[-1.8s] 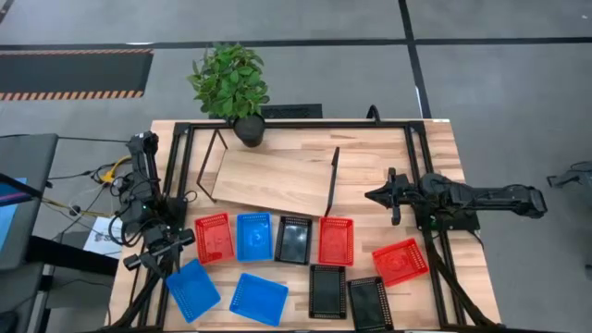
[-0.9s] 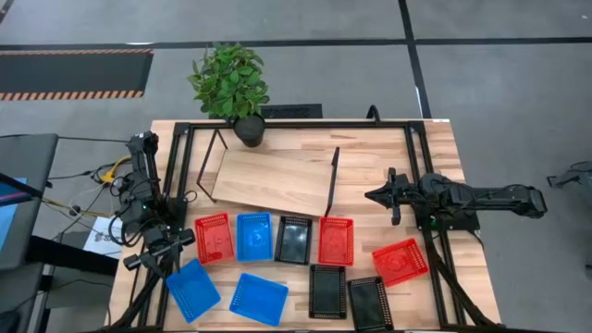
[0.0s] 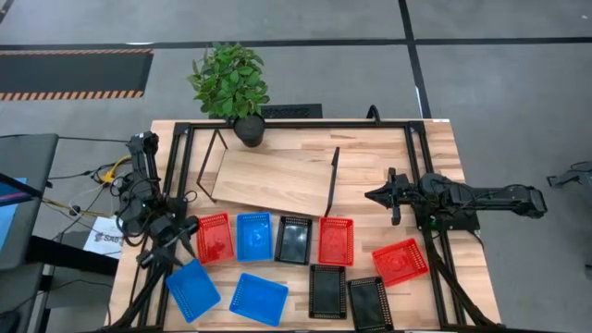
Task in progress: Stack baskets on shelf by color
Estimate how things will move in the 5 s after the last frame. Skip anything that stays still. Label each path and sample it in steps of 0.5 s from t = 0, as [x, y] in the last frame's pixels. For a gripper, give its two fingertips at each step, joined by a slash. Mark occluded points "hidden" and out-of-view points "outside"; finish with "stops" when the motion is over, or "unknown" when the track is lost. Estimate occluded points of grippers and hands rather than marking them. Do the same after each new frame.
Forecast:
robot's left gripper: [197, 257]/[187, 266] [209, 214]/[205, 222] [204, 190]/[200, 197] [206, 203]/[201, 218] [202, 205]/[198, 222] [202, 209]/[198, 225] [202, 209]/[198, 225] [202, 208]/[198, 226] [201, 214]/[197, 232] stops
robot's right gripper: [364, 196]/[364, 195] [365, 194]/[365, 193] [367, 189]/[367, 188] [398, 169]/[397, 168] [347, 186]/[346, 184] [355, 226]/[356, 225] [349, 235]/[352, 233] [334, 238]/[337, 236] [352, 239]/[366, 234] [346, 236]/[360, 232] [352, 236]/[353, 236]

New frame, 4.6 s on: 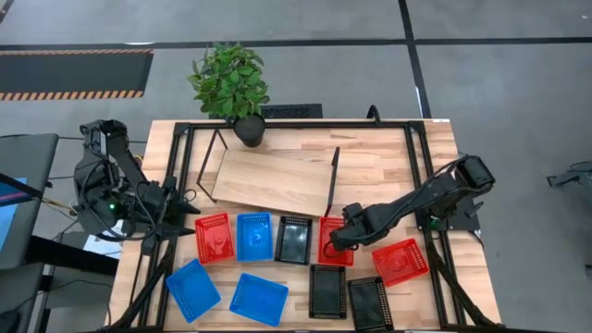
red plastic basket: [336, 240] [341, 246] [346, 239] [323, 222] [269, 161] [269, 174] [272, 177] [275, 181] [276, 182] [279, 181] [285, 177]
black plastic basket: [327, 291] [327, 303] stops
robot's right gripper: [345, 237]/[359, 233] [352, 236]/[353, 236] [356, 229]/[356, 229] [323, 199]/[324, 199] [275, 151]/[275, 151] [279, 165]/[280, 165] [284, 170]/[286, 170] [283, 169]/[290, 168] [275, 169]/[282, 163] [281, 167]/[283, 164] [289, 170]/[291, 168]

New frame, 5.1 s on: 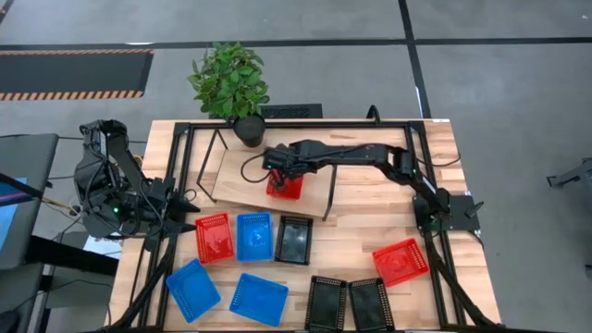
robot's left gripper: [201, 212]/[198, 228] [201, 211]/[199, 226] [195, 210]/[197, 222] [192, 218]/[200, 227] [183, 220]/[195, 225] [188, 234]/[200, 238] [189, 237]/[202, 240] [195, 240]/[205, 241] [204, 235]/[204, 235] stops
robot's right gripper: [288, 170]/[289, 169] [241, 207]/[243, 202] [232, 243]/[234, 229] [251, 247]/[253, 234] [277, 251]/[280, 239] [284, 258]/[287, 247] [285, 265]/[288, 254] [286, 269]/[288, 259] [286, 269]/[288, 259] [284, 264]/[286, 254] [281, 255]/[284, 247]

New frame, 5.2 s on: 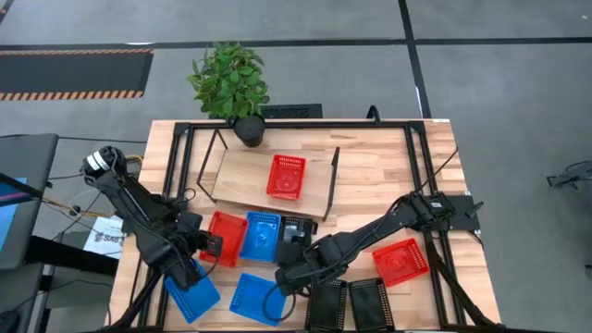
red plastic basket: [224, 239] [234, 219] [244, 200] [245, 195] [248, 196] [256, 196] [282, 184] [319, 161] [329, 149] [296, 154] [283, 159]
robot's left gripper: [209, 232]/[209, 232] [218, 211]/[218, 211] [227, 193]/[227, 193] [228, 191]/[228, 191] [230, 194]/[230, 194] [232, 196]/[232, 197] [225, 194]/[237, 204] [222, 203]/[233, 214] [216, 200]/[226, 213] [210, 190]/[220, 204] [209, 189]/[218, 203]
robot's right gripper: [288, 253]/[290, 245] [286, 232]/[293, 225] [264, 215]/[276, 206] [255, 205]/[271, 194] [259, 196]/[272, 187] [267, 190]/[268, 189] [294, 160]/[295, 160] [328, 133]/[328, 133] [317, 155]/[318, 155] [300, 147]/[300, 147] [284, 156]/[284, 156]

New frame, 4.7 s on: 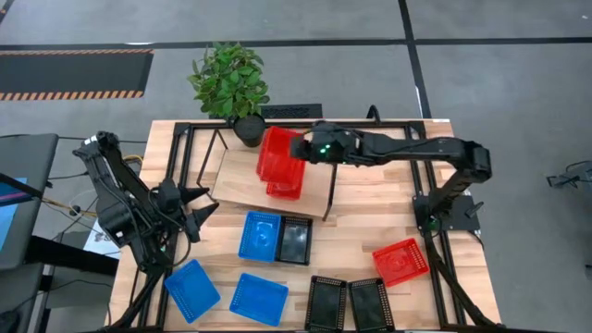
red plastic basket: [282, 156] [284, 161] [285, 166] [287, 172] [287, 173] [288, 174] [289, 173] [289, 174] stops
robot's right gripper: [290, 151]/[290, 151] [286, 160]/[287, 160] [294, 165]/[295, 165] [295, 165]/[296, 166] [295, 167]/[296, 167] [298, 168]/[299, 168] [296, 167]/[297, 167] [297, 168]/[298, 168] stops

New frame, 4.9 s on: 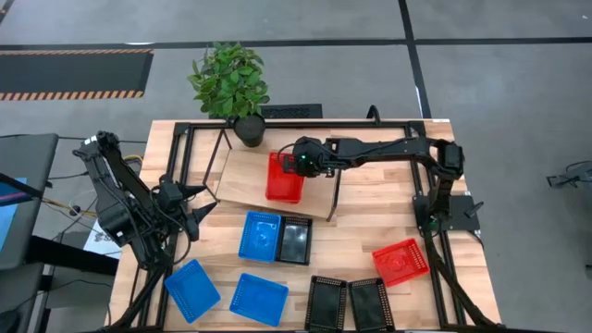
red plastic basket: [400, 262] [400, 262] [400, 262] [400, 262] [400, 262] [400, 262] [400, 262] [401, 262] [396, 252] [364, 221] [314, 178]
robot's right gripper: [294, 171]/[296, 172] [298, 173]/[300, 174] [297, 172]/[302, 173] [284, 165]/[294, 165] [293, 182]/[302, 179] [378, 253]/[392, 251] [382, 265]/[396, 264] [373, 264]/[385, 262] [377, 257]/[378, 256] [358, 203]/[358, 202] [300, 157]/[300, 157]

